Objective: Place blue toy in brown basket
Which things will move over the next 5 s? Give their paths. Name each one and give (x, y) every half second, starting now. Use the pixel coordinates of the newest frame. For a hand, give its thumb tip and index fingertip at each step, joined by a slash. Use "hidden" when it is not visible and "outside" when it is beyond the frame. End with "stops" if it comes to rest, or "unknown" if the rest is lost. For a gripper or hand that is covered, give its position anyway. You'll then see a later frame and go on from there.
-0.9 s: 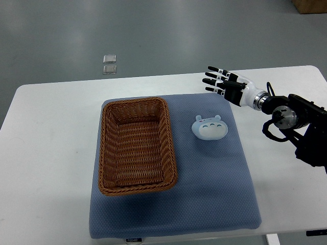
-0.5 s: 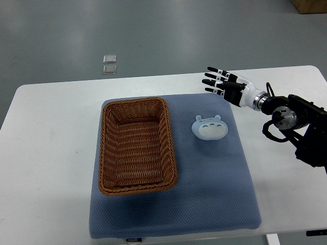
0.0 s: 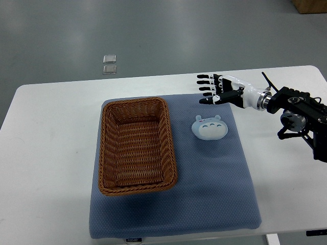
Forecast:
blue plush toy: (209, 128) (209, 128) (209, 128) (209, 128) (199, 124) (157, 105) (129, 132) (129, 151) (131, 165) (131, 161) (131, 161)
black and white robot hand: (200, 102)/(203, 94) (205, 115)/(199, 101) (210, 129)/(195, 107) (213, 139)/(193, 113) (201, 130)/(190, 115) (160, 111)/(148, 96) (132, 137)/(119, 123) (130, 144)/(108, 119) (139, 109)/(134, 89) (190, 85)/(178, 87) (203, 85)/(192, 88)

